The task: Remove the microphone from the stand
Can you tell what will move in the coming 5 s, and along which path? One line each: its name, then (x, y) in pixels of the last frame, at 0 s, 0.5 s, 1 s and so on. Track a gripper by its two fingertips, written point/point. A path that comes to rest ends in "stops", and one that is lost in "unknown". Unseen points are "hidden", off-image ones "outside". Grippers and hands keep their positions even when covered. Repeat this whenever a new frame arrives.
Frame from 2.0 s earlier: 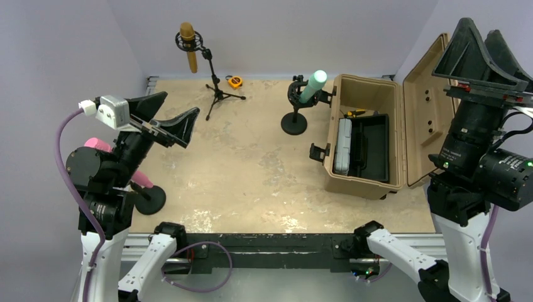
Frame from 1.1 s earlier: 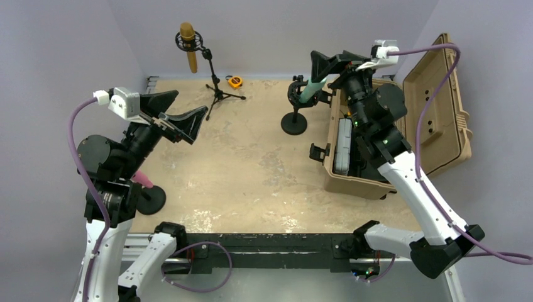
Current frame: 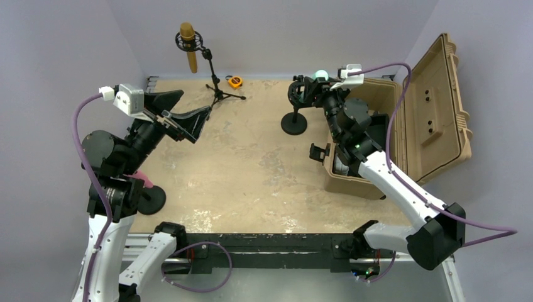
green microphone: (313, 87) (324, 74) (340, 46) (250, 132) (224, 182) (227, 178) (228, 173) (231, 156) (230, 143) stops
robot's left gripper: (183, 90)/(209, 105) (183, 90)/(209, 105) (183, 90)/(209, 104) (162, 94)/(191, 99) (150, 96)/(179, 95) (163, 93)/(191, 91) (170, 102)/(197, 102) (166, 105)/(193, 105) stops
robot's right gripper: (307, 77)/(326, 76) (321, 63)/(335, 63) (337, 37)/(353, 33) (224, 131)/(231, 121) (215, 183)/(218, 173) (221, 166)/(224, 158) (219, 161)/(223, 155) (217, 140)/(225, 136) (219, 125)/(230, 120) (217, 128)/(231, 120) (219, 91)/(237, 81)

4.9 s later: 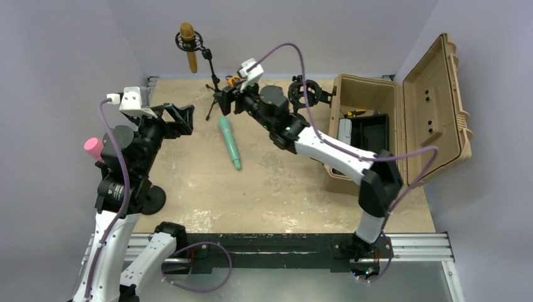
robot's left gripper: (164, 105)/(192, 105) (168, 106)/(195, 106) (175, 106)/(202, 108) (198, 107)/(222, 113) (204, 109)/(227, 115) (205, 109)/(228, 116) (206, 109)/(229, 116) (208, 110)/(231, 117) stops
robot's right gripper: (215, 94)/(233, 84) (290, 67)/(308, 64) (311, 64)/(328, 62) (305, 82)/(316, 76) (300, 95)/(308, 87) (301, 90)/(309, 84) (311, 80)/(320, 73) (322, 64)/(333, 60) (314, 77)/(322, 73) (309, 76)/(318, 70) (308, 75)/(317, 70)

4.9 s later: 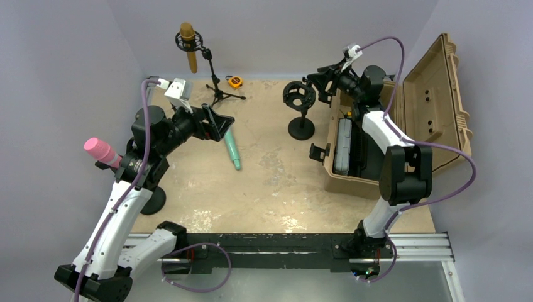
robot's left gripper: (210, 111)/(233, 118) (211, 111)/(234, 118) (212, 111)/(234, 119) (213, 112)/(235, 119) (213, 112)/(235, 119) (214, 112)/(236, 120) (214, 112)/(236, 120) (215, 112)/(237, 121) (216, 113)/(238, 121) (219, 114)/(240, 122) (221, 114)/(242, 123)
robot's right gripper: (308, 76)/(316, 70) (314, 89)/(324, 86) (318, 58)/(332, 54) (307, 74)/(319, 67) (309, 76)/(322, 70) (309, 78)/(322, 71) (309, 73)/(324, 64) (305, 79)/(318, 70) (306, 76)/(320, 69) (309, 77)/(325, 72) (310, 81)/(325, 77)

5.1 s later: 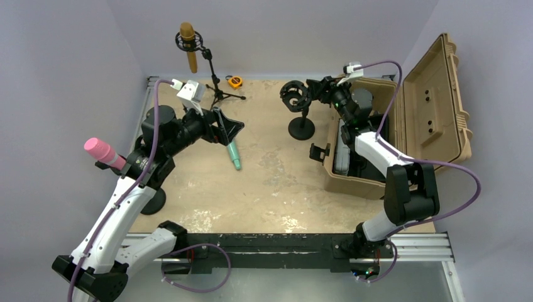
robot's left gripper: (221, 115)/(242, 123) (221, 115)/(243, 124) (222, 117)/(244, 126) (223, 117)/(245, 126) (226, 117)/(247, 127) (239, 122)/(258, 131) (237, 115)/(256, 126) (234, 119)/(253, 132) stops
robot's right gripper: (309, 82)/(323, 80) (306, 86)/(319, 88) (310, 94)/(319, 95) (314, 90)/(320, 90) (310, 92)/(317, 90) (303, 93)/(319, 88) (313, 84)/(328, 81) (314, 90)/(323, 88) (318, 92)/(322, 91) stops

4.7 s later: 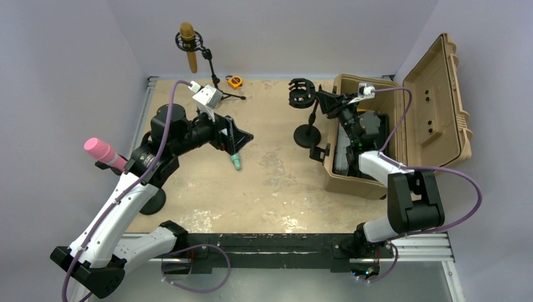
black round-base stand with shock mount: (306, 112) (305, 112) (303, 112) (301, 113) (301, 113) (300, 113) (300, 118) (300, 126) stops
robot's left gripper: (233, 122)/(252, 135) (232, 123)/(251, 137) (236, 125)/(253, 140) (235, 125)/(253, 140) (235, 125)/(252, 140) (235, 125)/(252, 140) (235, 125)/(252, 141) (235, 126)/(253, 141) (234, 124)/(251, 140) (180, 113)/(209, 120) (108, 166)/(139, 155)
robot's right gripper: (319, 94)/(322, 94) (317, 94)/(321, 95) (313, 95)/(320, 97) (315, 77)/(331, 80) (316, 74)/(327, 82) (314, 80)/(323, 88) (310, 89)/(316, 95) (308, 106)/(315, 112) (298, 91)/(317, 102) (295, 72)/(318, 73) (279, 77)/(299, 66)

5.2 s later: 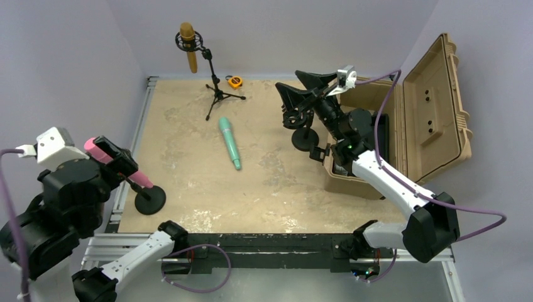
pink microphone: (118, 164) (118, 164) hidden (122, 164) (158, 158) (201, 157) (216, 165) (221, 168) stops
black round-base stand with clip: (137, 189) (137, 189) (138, 189) (138, 187) (179, 177) (217, 178) (232, 184) (237, 185) stops
robot's left gripper: (94, 169)/(128, 149) (93, 178)/(124, 157) (90, 167)/(119, 146) (98, 152)/(111, 142) (135, 141)/(150, 137) (189, 137)/(202, 140) (220, 142)/(230, 151) (224, 147)/(235, 163) (213, 140)/(235, 156) (226, 155)/(233, 168) (231, 154)/(237, 167)
robot's right gripper: (277, 83)/(295, 71) (279, 88)/(296, 75) (277, 93)/(294, 81) (276, 94)/(293, 82) (272, 99)/(288, 84) (266, 102)/(281, 88) (256, 118)/(269, 99) (258, 152)/(263, 121) (251, 160)/(253, 130) (242, 164)/(242, 132) (231, 174)/(226, 147)

